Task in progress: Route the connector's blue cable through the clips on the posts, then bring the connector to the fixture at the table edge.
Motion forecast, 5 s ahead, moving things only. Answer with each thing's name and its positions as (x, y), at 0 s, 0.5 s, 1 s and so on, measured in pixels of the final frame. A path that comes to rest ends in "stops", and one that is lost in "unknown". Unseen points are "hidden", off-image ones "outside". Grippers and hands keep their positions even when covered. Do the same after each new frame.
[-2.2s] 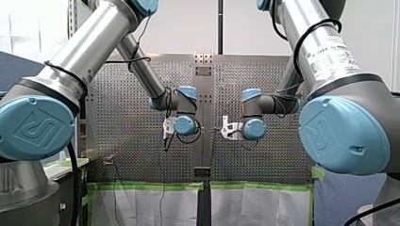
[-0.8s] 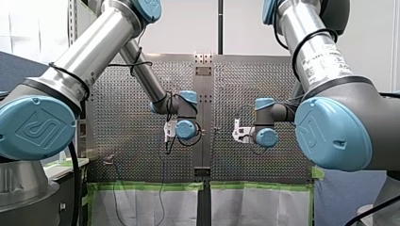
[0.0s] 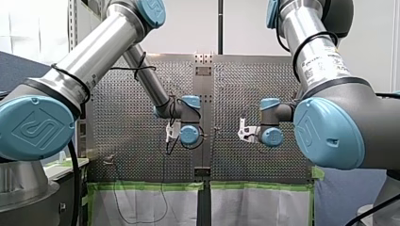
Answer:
small cable connector: (250, 134) (251, 134) (251, 133) (252, 132) (253, 132) (254, 131) (254, 131) (255, 130) (256, 130) stops
robot's right gripper: (255, 132) (255, 133) (256, 133) (257, 132) (258, 130) (259, 130) (260, 130) (260, 129) (262, 129) (265, 128) (267, 127)

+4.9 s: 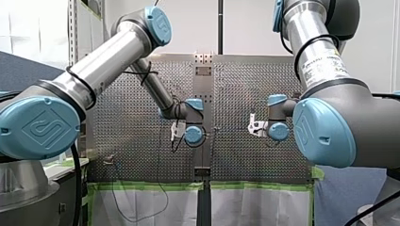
robot's left gripper: (199, 130) (198, 128) (198, 129) (197, 129) (197, 130) (198, 130) (197, 130) (200, 130) (204, 127) (207, 129) (210, 130)

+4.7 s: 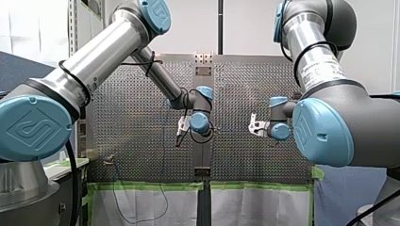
robot's left gripper: (207, 131) (212, 130) (214, 130) (214, 130) (214, 129) (215, 129) (217, 132) (226, 132) (220, 121) (208, 109) (204, 98)

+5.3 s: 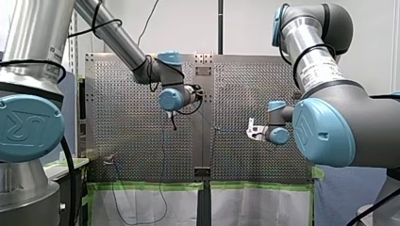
thin blue cable: (165, 154) (165, 154) (165, 154) (165, 155) (165, 155) (165, 154) (165, 153) (168, 149) (173, 143) (177, 139) (181, 137)
small cable connector: (257, 132) (257, 132) (256, 132) (255, 132) (254, 132) (256, 128) (257, 123) (260, 111) (265, 96) (273, 88) (280, 87)
robot's left gripper: (199, 92) (192, 84) (187, 105) (179, 116) (167, 124) (167, 121) (167, 123) stops
robot's right gripper: (261, 132) (261, 132) (260, 132) (259, 132) (258, 132) (257, 132) (264, 125) (271, 112) (279, 95) (294, 80) (296, 87)

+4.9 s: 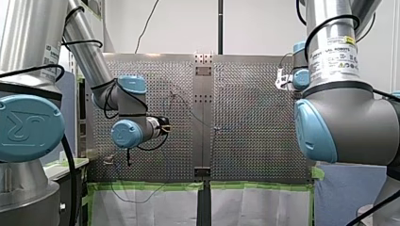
small cable connector: (280, 86) (281, 89) (285, 91) (289, 93) (293, 96) stops
robot's right gripper: (297, 85) (293, 87) (296, 90) (300, 94) (302, 94) (301, 96) (300, 94) (299, 97) (297, 96) stops

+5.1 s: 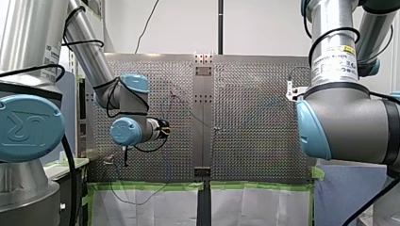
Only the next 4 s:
robot's right gripper: (296, 95) (297, 95) (297, 95) (299, 95) (303, 95) (310, 96) (314, 100) (310, 94) (297, 101)

